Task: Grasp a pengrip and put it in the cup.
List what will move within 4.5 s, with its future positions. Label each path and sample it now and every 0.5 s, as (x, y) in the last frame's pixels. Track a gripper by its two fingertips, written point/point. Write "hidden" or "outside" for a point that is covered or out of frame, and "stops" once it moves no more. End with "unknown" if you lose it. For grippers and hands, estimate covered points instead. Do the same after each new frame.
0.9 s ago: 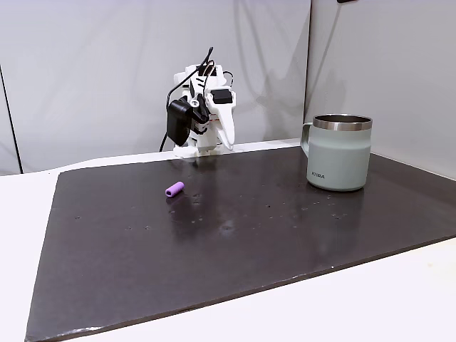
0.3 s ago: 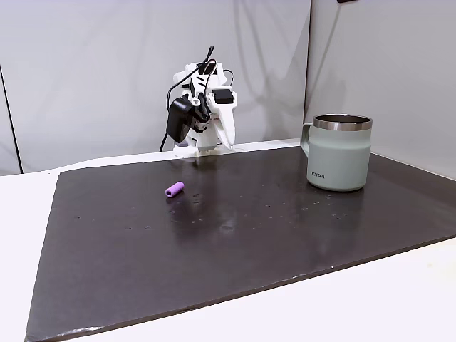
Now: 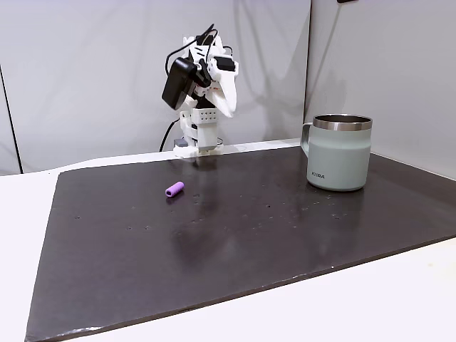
purple pen grip: (175, 189) (175, 189) (175, 189) (175, 189) (175, 189) (173, 189) (178, 170) (240, 111) (301, 87) (336, 93)
white robot gripper: (228, 116)/(232, 116) (193, 101)/(197, 103) (180, 135)/(192, 135) (164, 160)/(183, 163) (161, 179)/(182, 183) (163, 190)/(181, 194) (172, 172)/(181, 175) (231, 112)/(244, 114) (293, 88)/(307, 88) (330, 95)/(342, 95)

